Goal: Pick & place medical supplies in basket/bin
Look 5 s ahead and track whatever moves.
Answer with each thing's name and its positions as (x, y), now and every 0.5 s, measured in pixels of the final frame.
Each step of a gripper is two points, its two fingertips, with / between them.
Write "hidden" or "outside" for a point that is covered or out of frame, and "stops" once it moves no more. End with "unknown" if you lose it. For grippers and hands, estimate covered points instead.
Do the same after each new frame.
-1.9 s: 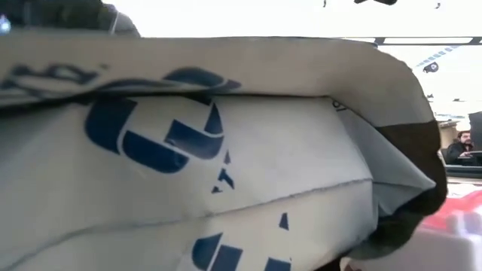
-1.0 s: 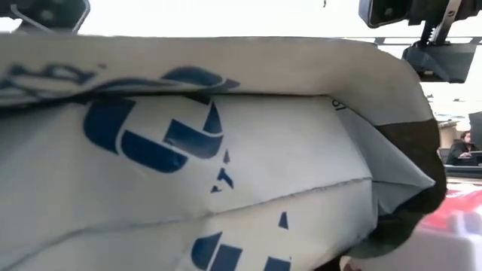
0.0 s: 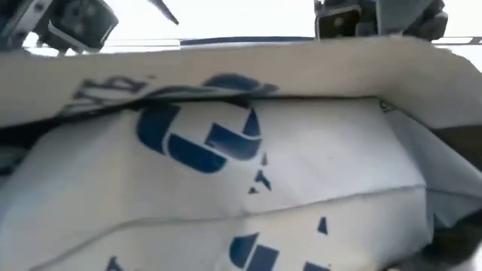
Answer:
white mailer bag with blue logos: (230, 166) (224, 164) (213, 159) (205, 151) (219, 156) (211, 178) (223, 183) (215, 180) (217, 174) (245, 180) (231, 182)
rainbow pill organizer: (426, 222) (426, 222) (426, 222) hidden (392, 218) (399, 209) (415, 201) (415, 201) (412, 200) (417, 200) (423, 200)
robot's left gripper: (119, 72)/outside outside outside/(73, 97) (45, 221)/(101, 146) (108, 200)/(151, 143) (132, 192)/(171, 141) (133, 195)/(172, 144) (130, 199)/(167, 152) (143, 200)/(179, 161) (138, 211)/(174, 174) (139, 212)/(175, 174)
robot's right gripper: (390, 30)/(382, 111) (308, 57)/(335, 140) (196, 88)/(257, 168) (139, 78)/(226, 182) (187, 85)/(245, 153) (192, 123)/(240, 161) (206, 176)/(248, 209) outside/(240, 104) (240, 106)/(268, 144) (224, 140)/(258, 167) (230, 147)/(264, 201)

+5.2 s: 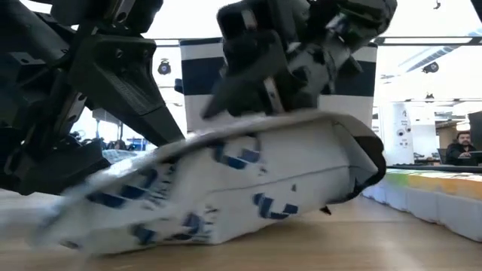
white mailer bag with blue logos: (218, 182) (264, 172) (264, 149) (241, 2) hidden hidden hidden hidden hidden hidden hidden
robot's left gripper: (145, 213)/(182, 176) (174, 190)/(211, 149) (172, 172)/(207, 129) (136, 78)/outside (177, 90)/(208, 26) (187, 94)/(219, 34) (188, 95)/(221, 36) (188, 109)/(220, 47) (233, 117)/(260, 62) (284, 133)/(318, 79) (384, 190)/(459, 126)
robot's right gripper: (206, 118)/(239, 184) (212, 122)/(244, 178) (219, 125)/(232, 150) outside/(228, 5) (281, 43)/(290, 51) (276, 72)/(287, 79) (284, 25)/(297, 36) (403, 16)/(416, 38) (476, 92)/outside (411, 168)/(464, 205) (353, 158)/(393, 198)

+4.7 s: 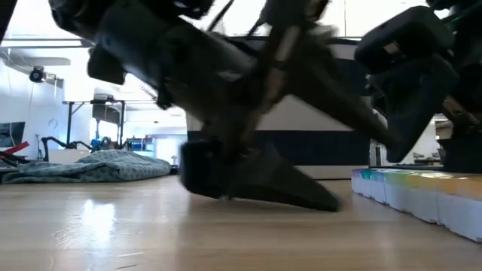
rainbow pill organizer: (426, 199) (415, 197) (406, 195) (397, 193) (388, 192) (391, 188) hidden (295, 27) hidden hidden hidden
robot's left gripper: (336, 174)/(388, 115) (360, 213)/(433, 158) (336, 231)/(406, 185) (255, 248)/(313, 221) (140, 260)/(165, 236) (27, 265)/(11, 231) (28, 253)/(18, 212) (96, 196)/(126, 125) (194, 122)/(230, 61) outside outside
robot's right gripper: (389, 175)/(441, 211) (325, 114)/(354, 165) (371, 108)/(388, 153) (374, 128)/(397, 162) (377, 209)/(404, 205) (389, 203)/(404, 195) outside (286, 4)/(298, 9) (296, 66)/(306, 64) outside outside

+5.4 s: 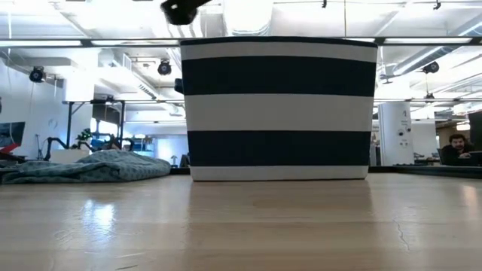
robot's left gripper: outside (165, 21)/outside (129, 38)/(119, 10) (129, 86)/(124, 59) (128, 102)/(126, 77) (129, 80)/(123, 53) (129, 98)/(126, 73) (128, 115)/(127, 92) (124, 130)/(125, 109) (122, 139)/(124, 119) (122, 139)/(124, 119)
robot's right gripper: outside outside outside/(386, 1) (396, 25)/(374, 62) (387, 52)/(374, 89) (391, 37)/(375, 74) stops

